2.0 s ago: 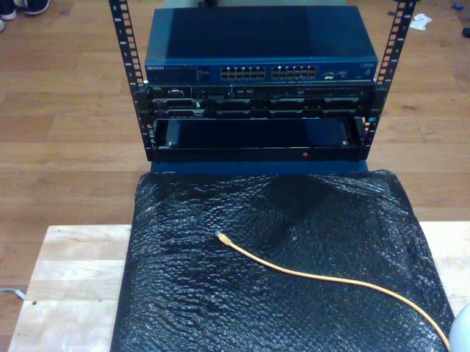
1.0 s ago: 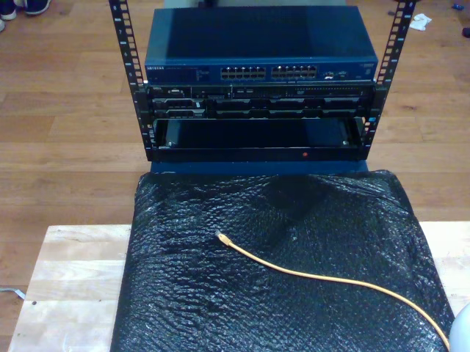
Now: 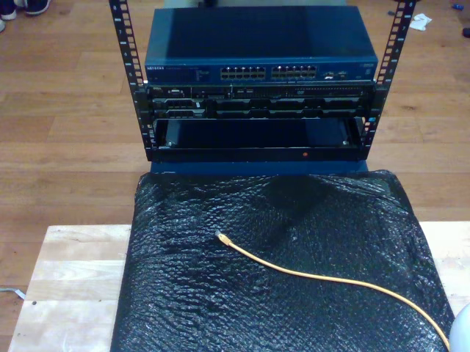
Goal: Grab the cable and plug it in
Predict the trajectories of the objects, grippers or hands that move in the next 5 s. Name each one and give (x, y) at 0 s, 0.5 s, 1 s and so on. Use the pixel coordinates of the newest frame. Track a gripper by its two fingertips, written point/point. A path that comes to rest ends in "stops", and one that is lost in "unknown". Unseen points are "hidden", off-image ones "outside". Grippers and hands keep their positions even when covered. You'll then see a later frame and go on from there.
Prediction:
robot's left gripper: outside outside outside outside outside outside outside outside (41, 332)/outside (57, 317)/outside (57, 317)/outside

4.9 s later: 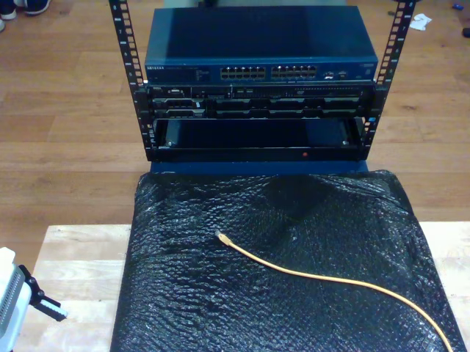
robot's right gripper: outside outside (449, 205)/(465, 170) (392, 212)/(410, 177) (333, 215)/(353, 179) (293, 226)/(314, 190) (249, 238)/(274, 206) (226, 248)/(250, 219) (227, 254)/(246, 229) (225, 249)/(238, 230) (227, 247)/(238, 233)

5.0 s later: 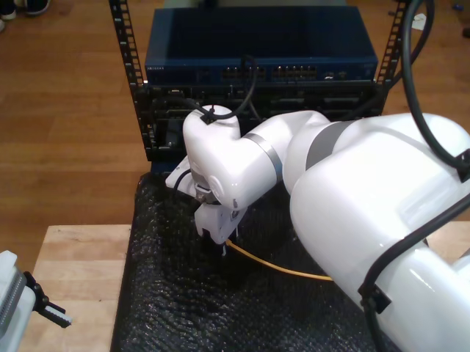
yellow ethernet cable: (342, 280) (344, 273) (346, 266) (351, 262) (363, 262) (375, 265) (381, 267) (383, 261) (376, 261) (370, 259) (368, 258)
robot's left gripper: (62, 324)/outside (62, 324)/outside (62, 323)/outside (62, 319)/outside (108, 287)/(94, 335) (165, 272)/(154, 315) (198, 226)/(192, 266) (235, 188)/(231, 225) (252, 188)/(245, 228) (262, 182)/(255, 221) (262, 186)/(257, 215)
robot's right gripper: (227, 247)/(238, 233) (230, 245)/(235, 237) (238, 233)/(240, 227) (238, 227)/(239, 222) (250, 229)/(251, 223) (281, 227)/(281, 222) (302, 225)/(301, 219) (310, 212)/(310, 206) (300, 208)/(300, 202) (284, 197)/(284, 191) (283, 197)/(283, 191)

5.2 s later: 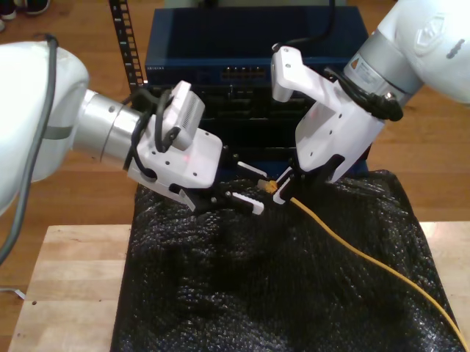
yellow ethernet cable: (369, 258) (368, 258) (367, 259) (367, 260) (361, 258) (350, 251) (347, 241) (344, 239) (343, 236) (339, 238) (332, 239)
robot's left gripper: (258, 181)/(254, 208) (258, 183)/(255, 203) (260, 184)/(259, 190) (258, 185)/(258, 190) (244, 183)/(244, 187) (218, 166)/(219, 169) (218, 160)/(217, 162) (211, 158)/(209, 159) (203, 155)/(200, 156) (201, 163)/(198, 163) (198, 161)/(194, 161)
robot's right gripper: (283, 197)/(283, 192) (283, 197)/(283, 192) (280, 200)/(280, 194) (280, 203)/(280, 190) (295, 202)/(288, 160) (313, 178)/(307, 131) (324, 192)/(311, 137) (304, 205)/(287, 141) (276, 198)/(261, 131) (236, 201)/(218, 132) (228, 203)/(210, 137)

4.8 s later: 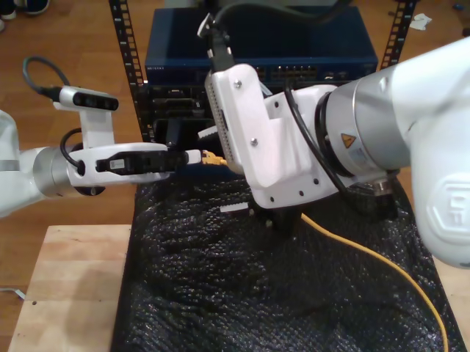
yellow ethernet cable: (336, 237) (328, 241) (324, 239) (323, 238) (321, 238) (320, 235) (320, 231) (320, 231) (318, 231) (317, 229) (316, 227)
robot's left gripper: (200, 164)/(196, 164) (201, 163)/(196, 163) (199, 160)/(194, 160) (197, 158)/(192, 158) (197, 158)/(192, 158) (195, 156)/(190, 156) (194, 154)/(189, 154) (194, 151)/(188, 151) (193, 151)/(188, 151) (193, 150)/(187, 150) (189, 146)/(183, 146)
robot's right gripper: (228, 205)/(209, 137) (223, 190)/(208, 130) (221, 177)/(211, 131) (221, 170)/(214, 133) (219, 168)/(213, 135) (216, 165)/(212, 138) (216, 162)/(212, 137) (215, 161)/(211, 131) (210, 166)/(206, 131) (204, 174)/(199, 138) (211, 164)/(206, 129)

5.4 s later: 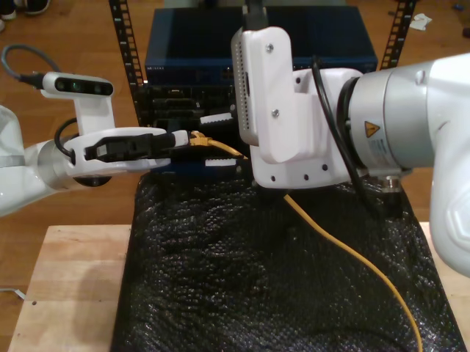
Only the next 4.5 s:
yellow ethernet cable: (316, 226) (317, 225) (324, 219) (328, 215) (327, 214) (358, 214) (412, 211) (441, 204) (445, 201) (446, 207)
robot's left gripper: (190, 146)/(184, 146) (190, 146)/(184, 146) (192, 147)/(186, 147) (192, 147)/(186, 147) (204, 150)/(155, 148) (208, 143)/(164, 142) (207, 133)/(187, 136) (174, 155)/(172, 170) (120, 188)/(115, 217) (20, 243)/outside
robot's right gripper: (216, 160)/(212, 125) (213, 159)/(210, 126) (212, 152)/(209, 132) (210, 147)/(209, 138) (208, 147)/(208, 139) (242, 130)/(243, 121) (304, 157)/(304, 150) (374, 176)/(375, 171) (399, 196)/(400, 191) (403, 207)/(403, 202)

